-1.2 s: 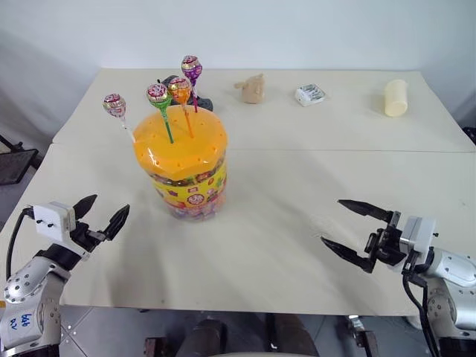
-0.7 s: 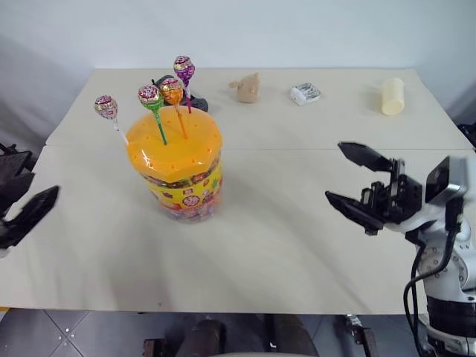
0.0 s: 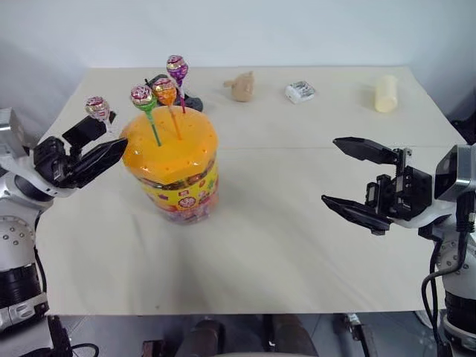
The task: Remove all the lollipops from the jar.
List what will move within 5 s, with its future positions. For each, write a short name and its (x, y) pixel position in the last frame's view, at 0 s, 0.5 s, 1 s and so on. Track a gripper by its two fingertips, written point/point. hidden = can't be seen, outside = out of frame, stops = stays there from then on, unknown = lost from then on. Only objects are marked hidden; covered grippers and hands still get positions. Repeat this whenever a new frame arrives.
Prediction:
white lollipop: (101, 115) (61, 86) (26, 164) (50, 262) (85, 279) (92, 289) (90, 290) (90, 290) (92, 288) (93, 286) (90, 288)
orange lollipop: (167, 103) (165, 102) (170, 102) (171, 102) (163, 103) (156, 104) (155, 92) (263, 104) (343, 161) (350, 196) (349, 197)
green lollipop: (146, 109) (143, 109) (148, 109) (149, 108) (142, 110) (135, 112) (132, 112) (133, 113) (137, 112) (139, 111) (135, 111)
purple lollipop: (178, 77) (172, 77) (175, 77) (177, 77) (169, 77) (163, 77) (160, 77) (155, 77) (158, 77) stops
left gripper: (115, 112)/(128, 139) (85, 80)/(91, 88) (44, 159)/(47, 159) (33, 231)/(44, 236) (30, 193)/(51, 210) (62, 160)/(79, 192) (62, 170)/(78, 199) (77, 178)/(95, 213) (103, 187)/(118, 228) (91, 185)/(105, 223) (53, 181)/(73, 210)
right gripper: (332, 141)/(321, 196) (335, 135)/(321, 188) (325, 146)/(315, 197) (313, 146)/(306, 193) (286, 126)/(276, 168) (193, 113)/(179, 144) (164, 110)/(157, 123) (262, 124)/(260, 129) (349, 169)/(341, 178) (311, 165)/(302, 191) (198, 118)/(193, 156)

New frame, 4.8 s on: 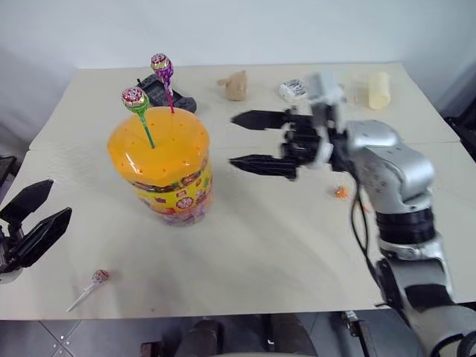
green lollipop: (138, 110) (132, 112) (209, 45) (372, 135) (385, 174) (378, 188) hidden hidden (353, 191) stops
purple lollipop: (163, 77) (158, 77) (163, 77) (158, 77) (155, 78) (153, 78) (167, 75) (154, 77) (253, 16) (380, 167) (390, 198)
left gripper: (53, 180)/(71, 208) (54, 184)/(74, 212) (79, 170)/(97, 207) (131, 198)/(139, 246) (133, 195)/(141, 243) (101, 179)/(115, 219) (40, 158)/(60, 182) (50, 155)/(70, 181) (105, 154)/(119, 196) (140, 194)/(143, 241) (127, 199)/(136, 239)
right gripper: (231, 120)/(229, 161) (148, 115)/(138, 148) (203, 55)/(199, 69) (368, 143)/(367, 146) (388, 177)/(379, 189) (325, 148)/(312, 169) (193, 65)/(179, 87) (161, 87)/(152, 97) (257, 5)/(253, 11) (382, 169)/(379, 174) (383, 180)/(375, 198)

